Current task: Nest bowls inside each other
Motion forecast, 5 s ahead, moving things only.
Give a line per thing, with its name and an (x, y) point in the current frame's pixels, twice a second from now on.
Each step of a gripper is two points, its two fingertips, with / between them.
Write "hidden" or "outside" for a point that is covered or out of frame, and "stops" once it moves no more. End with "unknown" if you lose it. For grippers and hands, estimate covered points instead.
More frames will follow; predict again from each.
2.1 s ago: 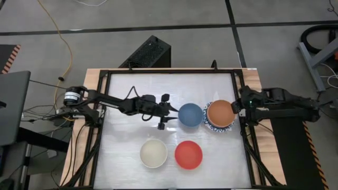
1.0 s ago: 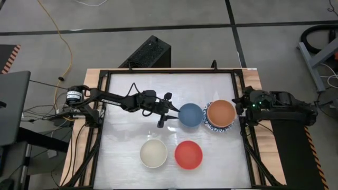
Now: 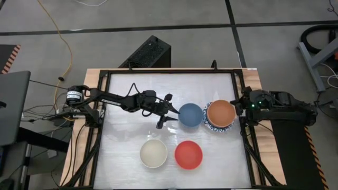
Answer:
blue bowl: (191, 115) (191, 115) (191, 115) (191, 115) (190, 113) (184, 104) (181, 103) (178, 98) (174, 87) (173, 84) (176, 86)
robot's left gripper: (180, 114)/(178, 119) (180, 114)/(178, 119) (181, 114)/(180, 120) (185, 119)/(182, 126) (182, 117)/(180, 122) (181, 115)/(181, 115) (179, 115)/(179, 115) (174, 105)/(174, 105) (171, 95)/(171, 95) (171, 92)/(171, 92) (173, 94)/(173, 94)
robot's right gripper: (230, 103)/(230, 103) (229, 106)/(230, 105) (227, 101)/(227, 101) (223, 103)/(225, 102) (223, 104)/(225, 102) (223, 103)/(225, 101) (219, 93)/(221, 91) (206, 81)/(208, 79) (187, 85)/(189, 82) (183, 82)/(187, 77) (182, 81)/(187, 76)

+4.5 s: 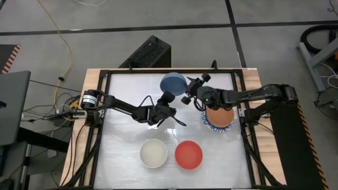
blue bowl: (173, 84) (176, 86) (179, 89) (192, 85) (224, 89) (231, 101) (226, 108) (223, 110) stops
robot's left gripper: (171, 92)/(171, 92) (173, 94)/(173, 94) (178, 99)/(177, 99) (175, 97)/(174, 101) (159, 99)/(159, 106) (145, 111)/(143, 119) (135, 109)/(132, 118) (135, 112)/(132, 120) (135, 114)/(132, 121) (139, 117)/(136, 124) (139, 118)/(136, 125)
robot's right gripper: (183, 82)/(187, 77) (182, 81)/(187, 76) (185, 81)/(185, 80) (196, 74)/(196, 73) (230, 81)/(230, 81) (235, 97)/(235, 97) (228, 104)/(228, 104) (226, 107)/(226, 107) (225, 108)/(227, 107) (223, 109)/(229, 106) (226, 107)/(232, 104)

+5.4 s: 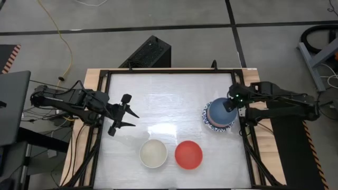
cream bowl: (154, 154) (154, 154) (154, 154) (154, 154) (154, 154) (154, 154) (154, 154) (153, 153) (152, 146) (167, 120) (181, 103)
robot's left gripper: (139, 118)/(136, 125) (138, 118)/(135, 125) (138, 118)/(136, 125) (138, 118)/(136, 125) (145, 122)/(142, 129) (151, 131)/(147, 138) (153, 133)/(151, 142) (152, 135)/(150, 143) (153, 135)/(153, 135) (163, 105)/(163, 105) (173, 83)/(173, 83)
robot's right gripper: (226, 104)/(232, 101) (237, 100)/(241, 98) (235, 101)/(236, 100) (233, 107)/(233, 107) (233, 105)/(233, 105) (231, 105)/(232, 104) (231, 102)/(232, 101) (231, 102)/(233, 101) (231, 101)/(232, 100) (228, 90)/(229, 89) (214, 79)/(216, 78)

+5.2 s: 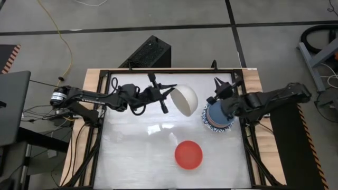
cream bowl: (184, 100) (177, 85) (174, 74) (172, 72) (168, 67) (165, 60) (161, 54) (160, 52) (161, 52) (167, 52) (175, 52)
robot's left gripper: (177, 84)/(177, 84) (166, 73)/(166, 73) (160, 65)/(160, 65) (158, 63)/(158, 63) (155, 59)/(155, 59) (151, 53)/(151, 53) (147, 48)/(147, 48) (146, 47)/(146, 47) (147, 47)/(147, 47) (151, 49)/(152, 50) (154, 55)/(162, 62)
robot's right gripper: (215, 79)/(216, 78) (214, 83)/(215, 82) (196, 88)/(198, 87) (184, 86)/(186, 83) (185, 77)/(187, 75) (180, 70)/(182, 68) (170, 63)/(176, 59) (168, 57)/(175, 53) (172, 51)/(177, 48) (176, 49)/(176, 49) (181, 48)/(182, 48)

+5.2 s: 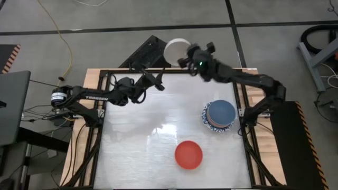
cream bowl: (178, 52) (202, 65) (218, 78) (222, 91) (225, 104) (225, 108) (223, 110) stops
robot's left gripper: (156, 59)/(164, 67) (165, 79)/(169, 89) (154, 98)/(153, 110) (148, 104)/(145, 116) (144, 104)/(141, 116) (144, 104)/(141, 116) (144, 105)/(141, 116) (144, 105)/(141, 117) (147, 108)/(145, 119) (152, 114)/(149, 125) (160, 116)/(157, 126)
robot's right gripper: (190, 45)/(190, 45) (216, 58)/(216, 58) (229, 78)/(229, 78) (229, 96)/(229, 96) (230, 102)/(230, 102) (231, 105)/(231, 105) (230, 105)/(231, 104) (228, 105)/(232, 104) (231, 100)/(234, 98) (233, 104)/(234, 103) (232, 104)/(233, 103)

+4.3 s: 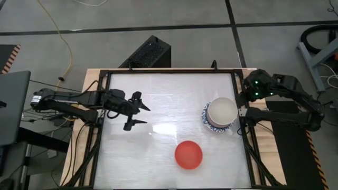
red bowl: (189, 155) (189, 155) (189, 155) (189, 155) (189, 155) (185, 150) (180, 152) (176, 118) (173, 84) (168, 61) (161, 53)
robot's left gripper: (150, 111)/(147, 122) (155, 115)/(152, 126) (170, 122)/(168, 133) (181, 129)/(180, 140) (181, 134)/(180, 145) (179, 138)/(179, 145) (180, 139)/(180, 139) (182, 105)/(182, 105) (164, 62)/(164, 62) (151, 53)/(151, 53) (145, 48)/(145, 48)
robot's right gripper: (233, 100)/(236, 99) (232, 107)/(233, 106) (235, 99)/(236, 99) (236, 98)/(238, 97) (236, 98)/(238, 97) (236, 98)/(237, 97) (236, 97)/(237, 97) (234, 86)/(235, 86) (213, 70)/(214, 69) (191, 66)/(192, 66) (174, 66)/(178, 63)

